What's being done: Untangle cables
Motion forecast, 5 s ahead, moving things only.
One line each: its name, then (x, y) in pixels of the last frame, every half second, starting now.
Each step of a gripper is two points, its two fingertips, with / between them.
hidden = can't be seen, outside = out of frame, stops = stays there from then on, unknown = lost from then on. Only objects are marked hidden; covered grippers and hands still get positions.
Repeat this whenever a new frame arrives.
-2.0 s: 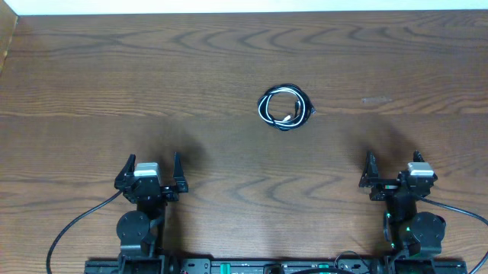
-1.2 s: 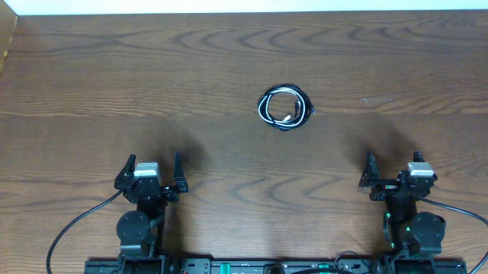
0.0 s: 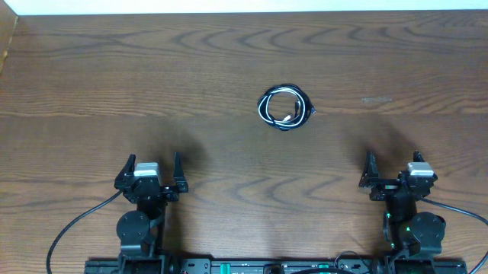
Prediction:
robot's left gripper: (135, 156)/(176, 155) (135, 156)/(176, 155) (135, 156)/(176, 155) (135, 156)/(176, 155) (135, 156)/(176, 155) (142, 154)/(182, 156) (149, 161)/(187, 162) (125, 175)/(173, 179) (123, 173)/(172, 175) (126, 170)/(169, 173) (124, 169)/(170, 172)
robot's right gripper: (369, 153)/(412, 154) (369, 153)/(412, 154) (369, 153)/(412, 154) (369, 153)/(412, 154) (369, 153)/(412, 154) (369, 153)/(412, 154) (369, 153)/(412, 154) (369, 153)/(412, 154) (369, 152)/(412, 153) (363, 159)/(407, 152) (385, 189)/(442, 176)

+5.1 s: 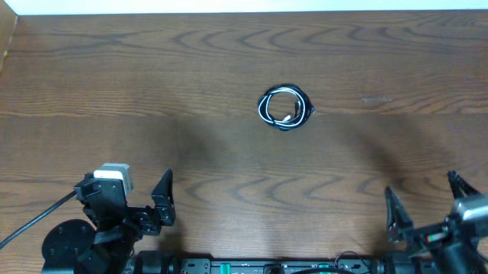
robot's left gripper: (124, 169)/(170, 172) (134, 164)/(180, 172) (165, 123)/(204, 132) (162, 112)/(202, 125) (154, 123)/(197, 133) (182, 106)/(219, 117) (226, 99)/(258, 112) (238, 98)/(269, 107) (253, 105)/(282, 114) (258, 105)/(275, 109) (259, 107)/(275, 111)
robot's right gripper: (388, 184)/(444, 171) (381, 137)/(435, 124) (365, 119)/(410, 108) (389, 107)/(442, 106) (396, 128)/(445, 139) (371, 107)/(415, 111) (356, 119)/(395, 120) (352, 115)/(385, 117) (351, 116)/(384, 118) (346, 133)/(378, 136) (344, 133)/(376, 137)

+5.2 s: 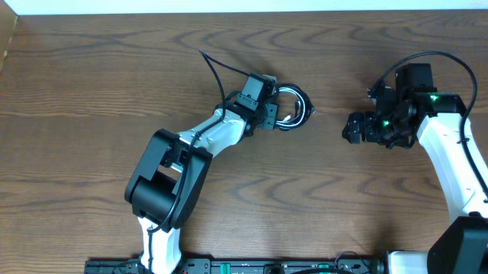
black cable: (287, 107) (289, 107) (294, 118) (297, 121) (300, 119) (296, 107) (294, 101) (292, 97) stops
white cable: (283, 108) (286, 108) (291, 121) (294, 124) (300, 122) (300, 111) (299, 105) (298, 101) stops
robot's left gripper: (260, 108)/(276, 112) (264, 110)/(278, 113) (271, 111)/(273, 111) (273, 113)/(274, 113) (283, 106)/(285, 107) (290, 89)/(291, 89) (296, 87)/(297, 87) (295, 77)/(296, 78) (294, 80)/(295, 81) stops
robot's right gripper: (344, 134)/(376, 137) (344, 134)/(376, 137) (344, 135)/(376, 138) (343, 142)/(375, 146) (343, 142)/(375, 146) (332, 131)/(357, 134) (308, 121)/(328, 121) (308, 118)/(328, 118) (301, 113)/(319, 113) (295, 112)/(312, 109) (303, 110)/(303, 110)

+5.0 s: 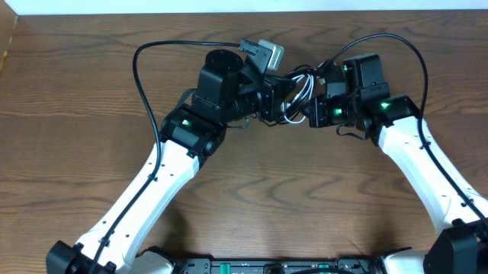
black cable: (288, 96) (295, 106) (304, 119) (322, 139) (322, 139) (322, 139) (322, 139) (322, 139) (322, 139) (322, 139) (301, 138)
white cable: (297, 98) (305, 102) (316, 111) (337, 132) (335, 131) (335, 131) (335, 130) (335, 130) (335, 130) (334, 130) (320, 131)
robot's left gripper: (293, 82)/(294, 82) (292, 85)/(293, 86) (273, 82)/(274, 82) (257, 77)/(258, 77) (263, 96)/(267, 97) (291, 128)/(296, 131) (303, 148)/(308, 152) (299, 145)/(307, 151) (297, 150)/(306, 155) (305, 156)/(306, 157) (274, 136)/(275, 137)
robot's right gripper: (303, 110)/(303, 110) (335, 125)/(335, 125) (369, 131)/(369, 131) (388, 134)/(388, 134) (377, 131)/(377, 131) stops

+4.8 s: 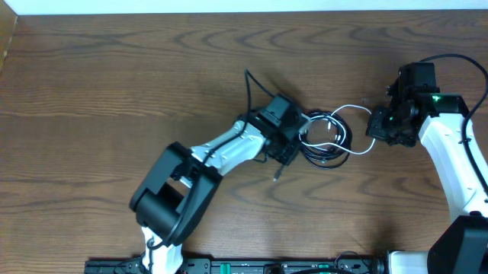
black cable: (322, 140) (269, 126) (213, 100) (247, 107) (281, 115) (276, 111) (287, 115) (292, 119) (156, 99) (233, 107) (255, 111)
white cable: (332, 130) (290, 120) (230, 92) (262, 101) (295, 110) (289, 107) (297, 115) (306, 111) (194, 89) (246, 93) (265, 102)
robot's left gripper: (293, 154)/(294, 154) (233, 107)/(234, 107) (207, 92)/(208, 92) (247, 97)/(249, 98) (276, 97)/(277, 97) (279, 98)/(280, 99) (287, 103)/(288, 104) (261, 95)/(263, 96) (187, 77)/(188, 77) (202, 78)/(203, 78) (243, 82)/(244, 82)
robot's right gripper: (376, 133)/(376, 133) (398, 139)/(398, 139) (399, 136)/(399, 136) (351, 132)/(352, 132) (307, 132)/(314, 128) (289, 126)/(296, 120) (293, 116)/(293, 116) (345, 125)/(345, 125) (405, 132)/(405, 132) (374, 119)/(387, 125) (310, 111)/(327, 114)

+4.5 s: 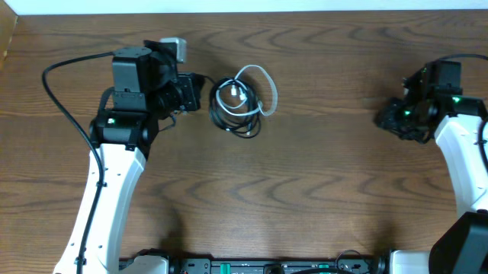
black cable: (233, 107) (255, 111) (265, 114) (249, 113) (255, 115) (254, 115) (257, 114) (261, 113) (268, 114) (270, 110) (255, 101)
white cable: (246, 93) (265, 102) (279, 110) (272, 113) (271, 114) (267, 113) (273, 111) (277, 108) (281, 104) (280, 99) (265, 93)
robot's left gripper: (202, 78)/(203, 78) (243, 82)/(244, 82) (263, 83)/(264, 83) (266, 84)/(268, 84) (265, 84)/(266, 84) (253, 86)/(255, 87) (261, 81)/(263, 82) (268, 80)/(269, 81) (269, 79)/(271, 79) (233, 71)/(235, 71) (181, 64)/(183, 64)
robot's right gripper: (374, 119)/(387, 125) (310, 111)/(327, 114) (272, 126)/(289, 119) (264, 133)/(278, 122) (272, 127)/(289, 119) (274, 128)/(292, 120) (265, 141)/(280, 126) (265, 138)/(277, 125) (272, 130)/(272, 130) (314, 131)/(314, 131) (366, 127)/(366, 127)

